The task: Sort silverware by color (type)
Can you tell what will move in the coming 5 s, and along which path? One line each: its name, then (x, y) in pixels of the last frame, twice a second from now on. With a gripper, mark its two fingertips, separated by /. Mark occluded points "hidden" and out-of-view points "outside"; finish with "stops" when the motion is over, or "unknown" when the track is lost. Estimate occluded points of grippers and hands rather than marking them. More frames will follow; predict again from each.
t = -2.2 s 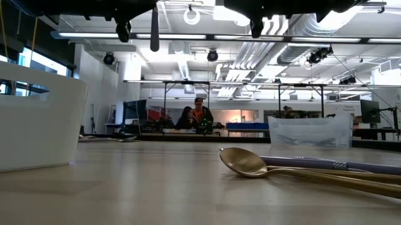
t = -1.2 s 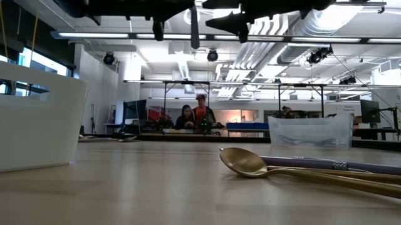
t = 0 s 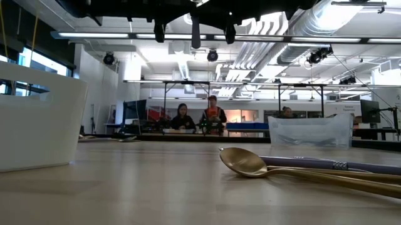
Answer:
grey-handled spoon: (195, 16) (221, 22) (253, 26) (252, 24) (252, 22) (255, 3) hidden hidden hidden hidden hidden
robot's left gripper: (195, 7)/(195, 6) (173, 10)/(172, 2) (166, 9)/(165, 1) (166, 4)/(165, 1) (165, 7)/(165, 7) stops
robot's right gripper: (192, 15)/(192, 18) (218, 22)/(218, 23) (249, 26)/(249, 27) (247, 23)/(247, 24) (247, 22)/(247, 23) (251, 0)/(250, 2) outside outside outside outside outside

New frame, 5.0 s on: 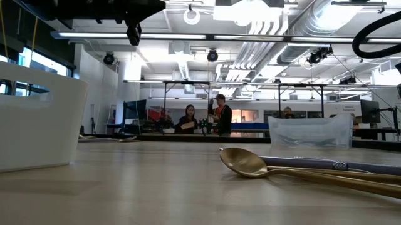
robot's left gripper: (165, 6)/(165, 6) (165, 6)/(165, 6) (165, 6)/(165, 6) (165, 6)/(165, 6) (165, 6)/(165, 6) (166, 6)/(166, 6) (166, 6)/(166, 6) (166, 8)/(166, 8) (166, 8)/(166, 8) (168, 14)/(168, 14) (140, 76)/(144, 75)
robot's right gripper: outside outside outside (278, 11)/(276, 24) (213, 10)/(214, 23) (209, 11)/(210, 18) (210, 13)/(210, 13) (210, 15)/(210, 15) (210, 13)/(210, 13) (210, 14)/(210, 14) (210, 17)/(210, 17)

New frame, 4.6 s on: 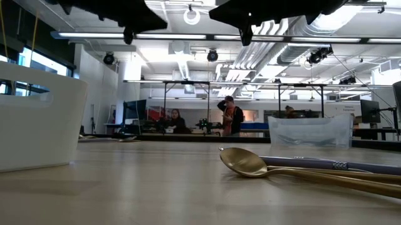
grey-handled knife: (108, 139) (108, 139) (108, 139) (108, 139) (108, 139) (109, 137) (130, 97) (165, 34) (169, 13) (170, 4) (171, 6)
robot's left gripper: (167, 26)/(167, 25) (133, 90)/(138, 89) (115, 123)/(120, 125) (113, 133)/(117, 134) (115, 139)/(118, 140) (113, 140)/(114, 140) (137, 106)/(137, 106) (171, 27)/(171, 27) outside stops
robot's right gripper: (210, 16)/(210, 16) (211, 18)/(211, 18) (211, 20)/(211, 20) (212, 23)/(212, 23) (212, 23)/(212, 23) (212, 24)/(212, 24) (212, 24)/(212, 24) (212, 17)/(212, 18) outside outside (211, 6)/(211, 6)

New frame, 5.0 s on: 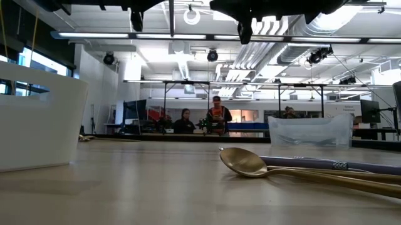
grey-handled knife: (171, 6) (193, 8) (195, 10) (198, 7) (204, 7) (207, 7) (213, 10) (233, 20) (249, 26) (250, 18) (250, 18)
robot's left gripper: outside outside outside outside outside outside outside (185, 2)/outside (177, 11)/outside stops
robot's right gripper: (211, 6)/(211, 6) (197, 6)/(199, 21) outside/(198, 15) outside/(197, 12) outside/(198, 15) (197, 6)/(198, 9) (198, 9)/(198, 12) (227, 28)/(227, 30) (242, 33)/(242, 36) (240, 21)/(239, 24) (240, 21)/(239, 24)

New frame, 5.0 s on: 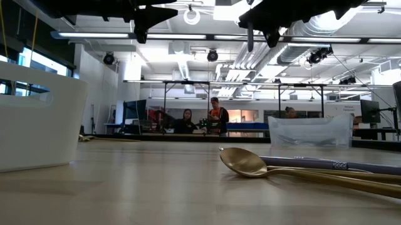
grey-handled knife: (250, 18) (250, 18) (250, 18) (250, 18) (250, 16) (250, 12) (249, 8) hidden hidden hidden hidden
robot's right gripper: (240, 21)/(239, 24) (239, 21)/(239, 24) (239, 21)/(239, 24) (239, 21)/(239, 24) (239, 21)/(239, 24) (238, 17)/(238, 19) outside outside outside outside outside

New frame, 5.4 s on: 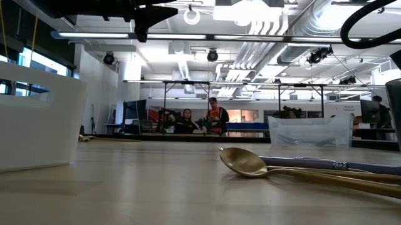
robot's left gripper: (178, 11)/outside (178, 11)/outside (178, 11)/outside (178, 11)/(176, 0) (178, 12)/(177, 0) (178, 11)/(177, 1) outside outside outside outside outside
robot's right gripper: outside outside outside outside (320, 32)/(317, 40) (231, 8)/(232, 23) outside/(225, 2) outside/(225, 5) outside/(225, 2) outside outside

